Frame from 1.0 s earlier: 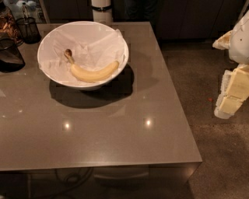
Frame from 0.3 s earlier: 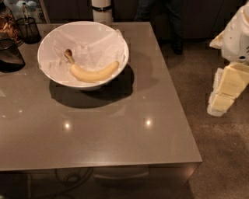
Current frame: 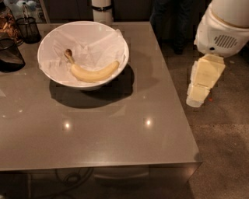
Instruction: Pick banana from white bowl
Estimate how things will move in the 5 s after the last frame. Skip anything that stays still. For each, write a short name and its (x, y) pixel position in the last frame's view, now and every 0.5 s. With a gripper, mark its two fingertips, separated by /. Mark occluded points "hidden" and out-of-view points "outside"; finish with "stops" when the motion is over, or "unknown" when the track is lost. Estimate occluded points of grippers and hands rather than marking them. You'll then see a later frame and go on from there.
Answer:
robot gripper: (194, 105)/(195, 42) (178, 98)/(182, 39) (162, 90)/(167, 35) (145, 82)/(152, 30) (126, 74)/(134, 26) (120, 71)/(128, 24) (109, 66)/(118, 22) (99, 62)/(108, 22) (91, 63)/(100, 24) (90, 69)/(97, 33) (89, 75)/(95, 41)

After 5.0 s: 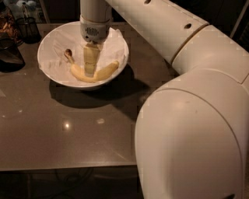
yellow banana: (93, 73) (93, 73) (93, 73) (93, 73) (93, 73) (93, 73) (94, 73) (95, 72) (93, 69) (90, 66) (86, 63)
robot gripper: (89, 75)/(95, 41) (89, 77)/(94, 44) (89, 78)/(94, 47) (89, 80)/(94, 50) (90, 82)/(94, 52) (91, 82)/(94, 59) (93, 81)/(95, 68) (94, 81)/(96, 70) (94, 79)/(95, 67) (92, 78)/(94, 64) (91, 76)/(93, 61)

